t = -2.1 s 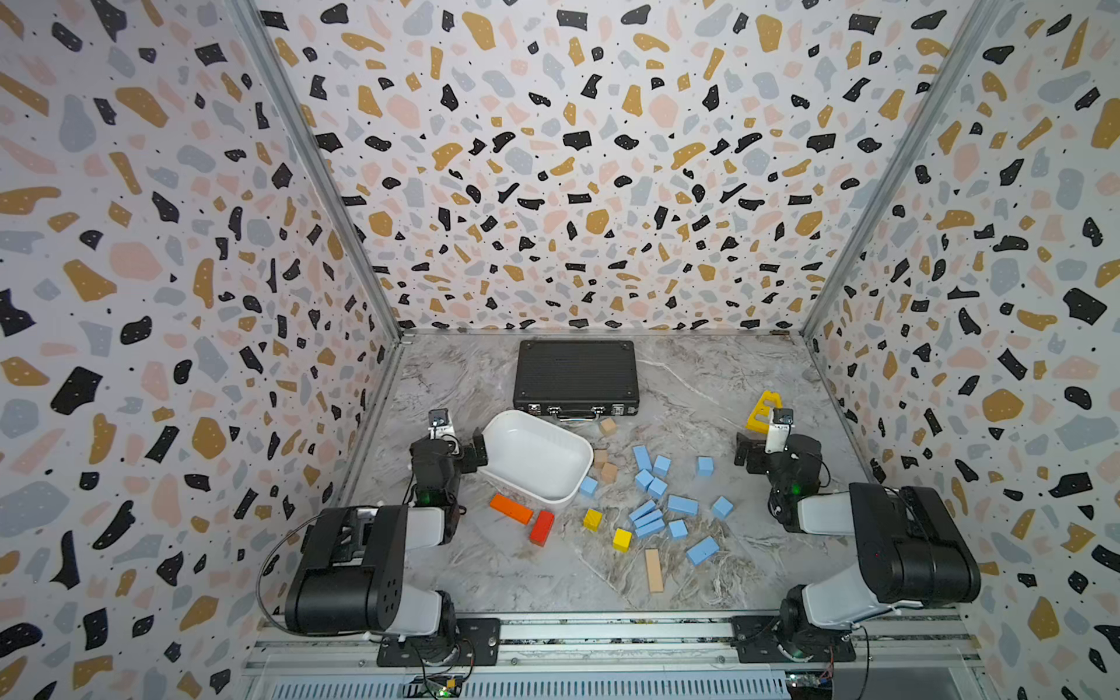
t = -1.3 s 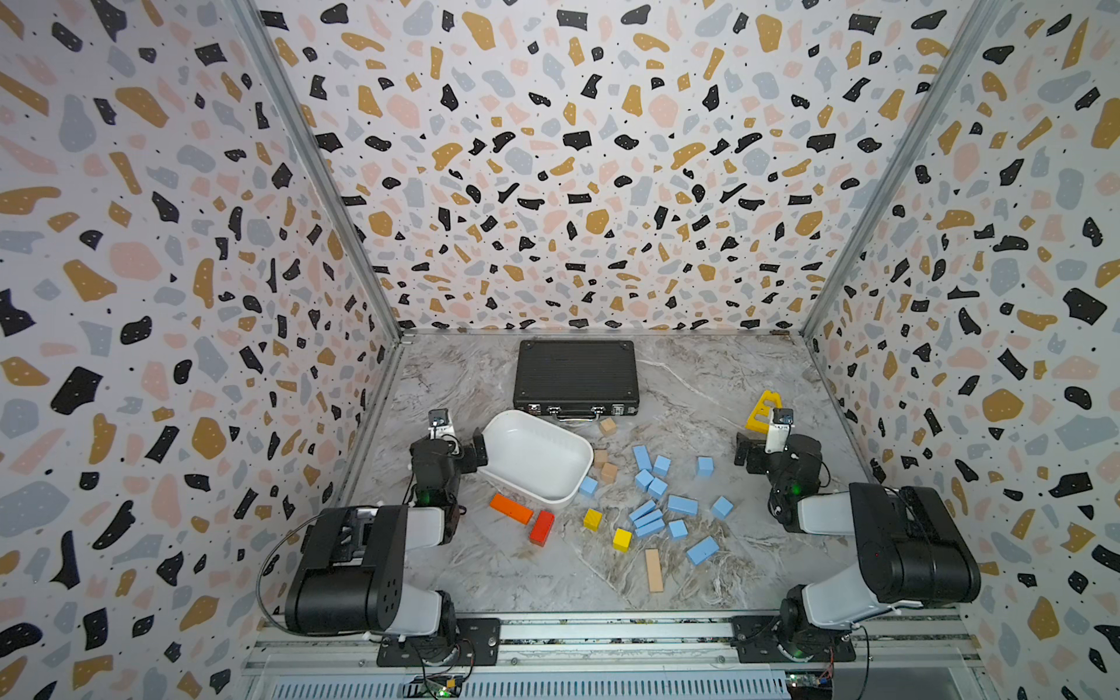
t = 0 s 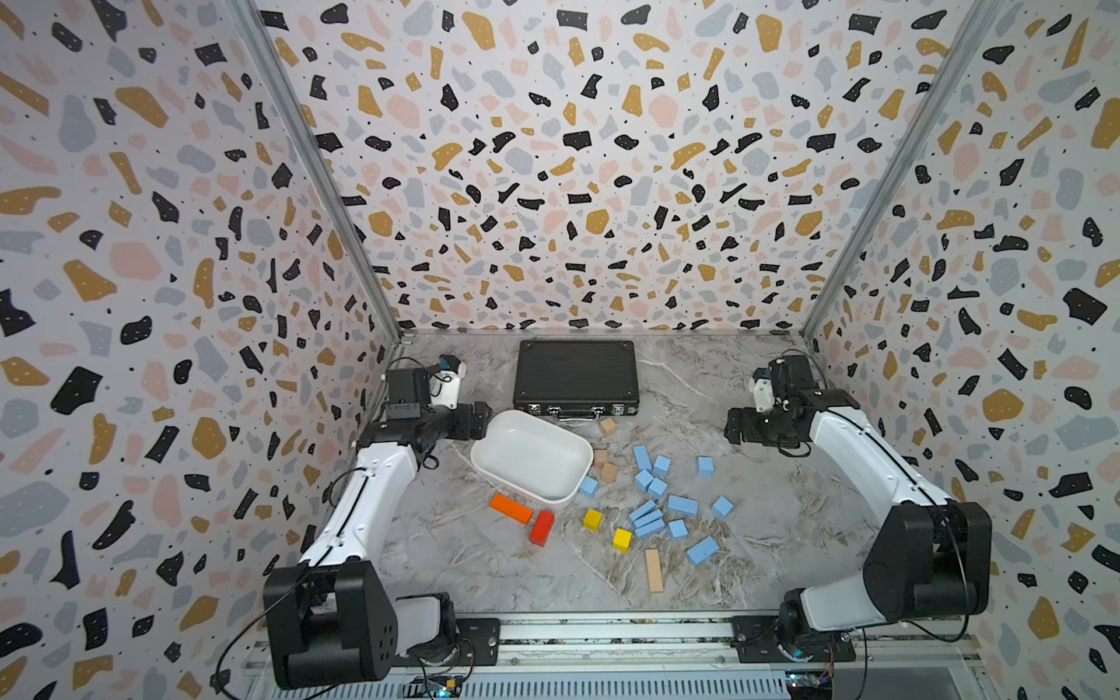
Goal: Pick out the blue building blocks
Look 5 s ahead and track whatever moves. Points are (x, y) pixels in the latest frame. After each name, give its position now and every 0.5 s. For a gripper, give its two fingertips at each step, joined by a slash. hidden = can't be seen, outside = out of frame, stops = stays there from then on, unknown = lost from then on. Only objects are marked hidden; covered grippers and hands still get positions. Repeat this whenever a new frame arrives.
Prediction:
small blue cube: (703, 464) (703, 464) (703, 464) (707, 464) (710, 447) (690, 436) (657, 424) (597, 425) hidden hidden hidden
left gripper: (487, 434)/(490, 406) (487, 460)/(493, 432) (488, 462)/(497, 434) (488, 462)/(497, 434) (490, 423)/(494, 398) (500, 430)/(511, 413) (498, 443)/(515, 428) (467, 436)/(481, 416) (446, 446)/(459, 427) stops
right gripper: (730, 443)/(728, 413) (707, 462)/(705, 434) (702, 467)/(697, 442) (703, 466)/(700, 449) (705, 448)/(703, 432) (687, 435)/(685, 420) (655, 423)/(654, 409) (592, 430)/(583, 418) (541, 442)/(529, 432) (530, 452)/(517, 441) (525, 451)/(512, 440)

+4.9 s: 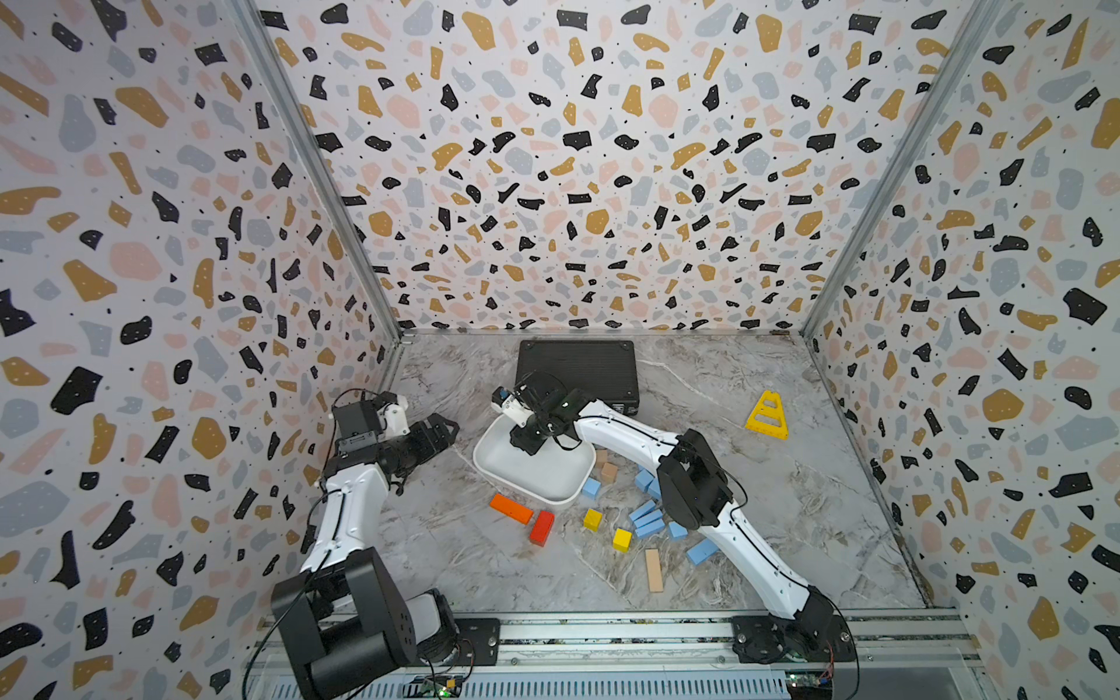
small blue cube: hidden hidden (516, 437) (516, 437) (516, 437) (514, 439) (502, 447) (497, 453) hidden (497, 453) hidden
left gripper: (446, 446)/(460, 427) (450, 448)/(462, 429) (460, 457)/(481, 434) (480, 498)/(488, 482) (489, 497)/(496, 481) (493, 492)/(497, 483) (491, 497)/(496, 488) (488, 507)/(496, 498) (495, 488)/(522, 481) (541, 481)/(567, 487) (570, 489)/(592, 492)
right gripper: (525, 452)/(513, 441) (523, 446)/(504, 432) (585, 430)/(567, 409) (629, 460)/(611, 434) (633, 462)/(617, 433) (633, 462)/(618, 432) (633, 462)/(618, 432) (637, 460)/(622, 431) (670, 449)/(656, 425) (705, 456)/(693, 433) (707, 460)/(694, 439)

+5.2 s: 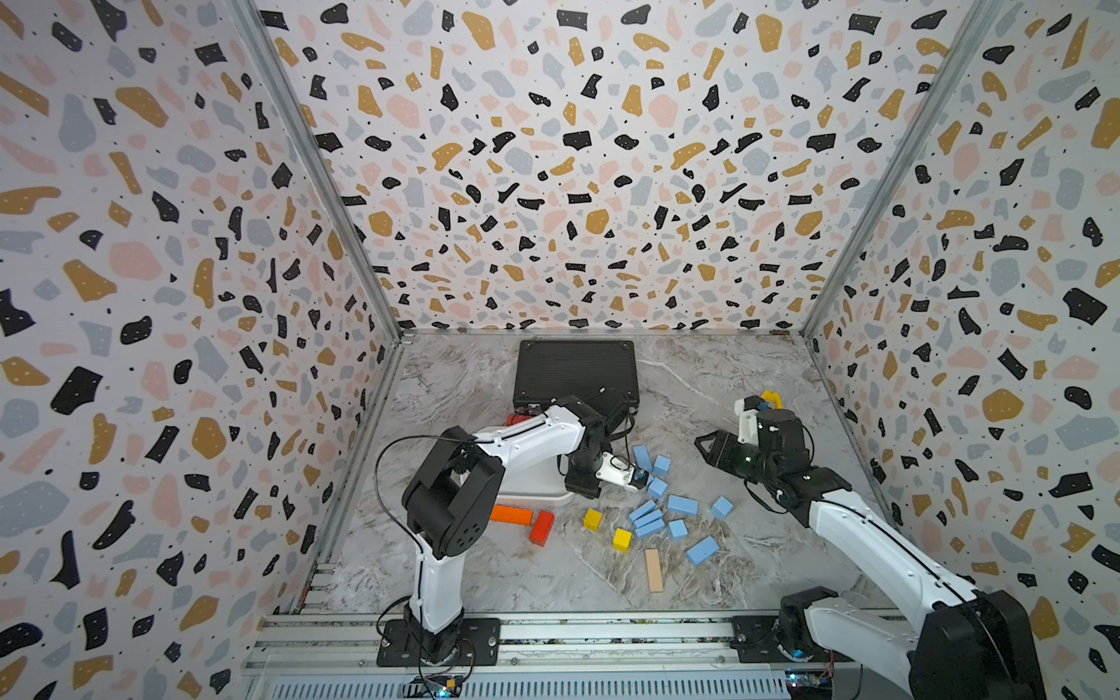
left gripper: (579, 492)/(600, 494) (581, 490)/(599, 494) (580, 491)/(598, 494) (577, 483)/(595, 487) (546, 466)/(565, 468) (496, 460)/(516, 462) (491, 455)/(510, 455) (493, 455)/(517, 453) (497, 465)/(523, 456) (499, 479)/(527, 459) (491, 486)/(516, 463)
right gripper: (707, 462)/(695, 441) (709, 463)/(697, 442) (712, 465)/(699, 443) (712, 468)/(699, 445) (704, 464)/(690, 445) (699, 461)/(685, 440) (696, 462)/(682, 441) (695, 462)/(681, 441) (692, 460)/(678, 441) (687, 458)/(673, 442) (671, 468)/(658, 451)

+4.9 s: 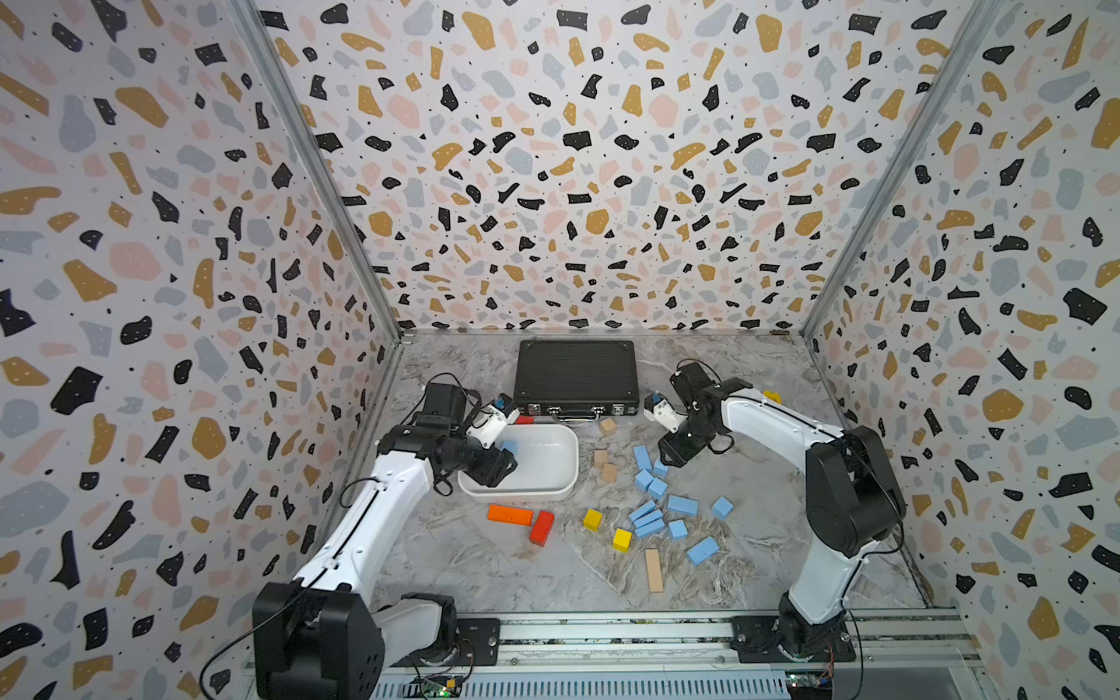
small blue cube: (661, 464) (661, 464) (646, 445) (630, 427) (586, 418) hidden hidden (525, 450) stops
left gripper: (492, 486)/(516, 464) (488, 483)/(513, 460) (482, 474)/(500, 448) (475, 466)/(487, 436) (459, 462)/(466, 430) (457, 464)/(462, 430) (462, 466)/(467, 434) (462, 466)/(468, 434) (467, 463)/(475, 433) (495, 447)/(510, 421) (554, 417)/(565, 393)
right gripper: (672, 467)/(658, 450) (667, 471)/(655, 457) (652, 452)/(640, 438) (638, 434)/(626, 420) (583, 433)/(570, 421) (546, 460)/(532, 450) (535, 455)/(521, 444) (538, 453)/(519, 441) (554, 444)/(534, 429) (631, 437)/(612, 420) (694, 450)/(680, 432)

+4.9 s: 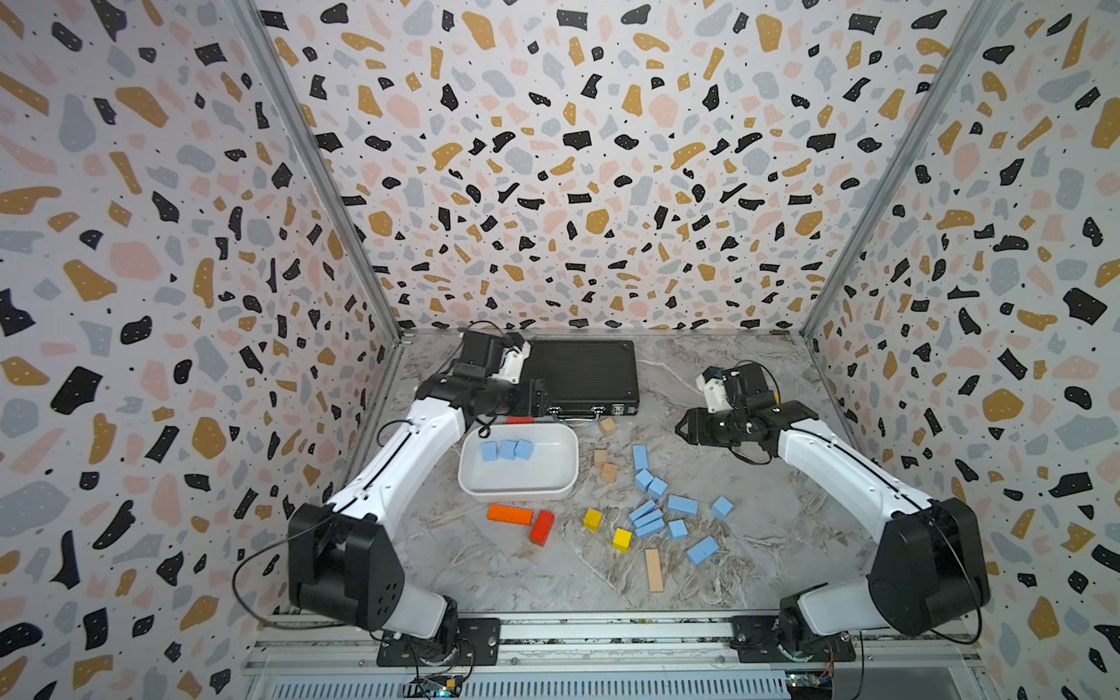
long blue block: (642, 457) (642, 457) hidden hidden hidden (600, 443) hidden (501, 469) stops
left gripper: (537, 415)/(546, 385) (621, 427)/(641, 423) (628, 464)/(656, 464) (630, 464)/(655, 464) (633, 462)/(653, 462) (601, 443)/(621, 443) (536, 453)/(554, 446) (498, 474)/(507, 461) (490, 472)/(497, 460) (490, 463)/(502, 446) (490, 444)/(513, 427)
right gripper: (689, 444)/(675, 427) (714, 471)/(700, 453) (719, 486)/(705, 466) (721, 488)/(707, 467) (721, 488)/(707, 467) (708, 482)/(694, 463) (694, 474)/(680, 455) stops

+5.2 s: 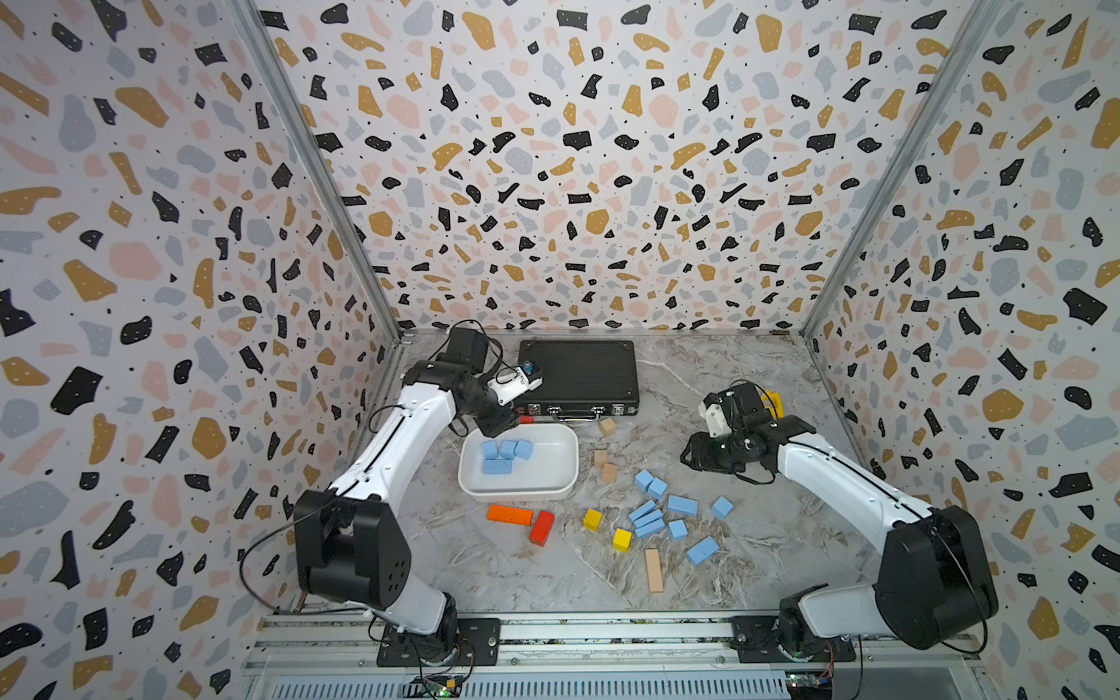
small blue cube: (644, 478) (644, 478) (644, 478) (643, 478) (641, 478) hidden hidden hidden hidden (543, 448) (543, 448)
left gripper: (490, 437)/(516, 420) (493, 459)/(513, 436) (479, 460)/(490, 432) (479, 459)/(490, 430) (474, 459)/(482, 430) (459, 459)/(463, 429) (460, 459)/(463, 430) (461, 459)/(464, 430) (461, 459)/(465, 430) (466, 459)/(471, 431) (483, 460)/(495, 432)
right gripper: (691, 471)/(683, 452) (670, 480)/(660, 461) (646, 483)/(633, 464) (642, 485)/(628, 470) (627, 468)/(615, 457) (580, 436)/(568, 426) (558, 450)/(545, 438) (550, 457)/(534, 443) (551, 457)/(532, 441) (558, 454)/(537, 436) (588, 439)/(571, 422)

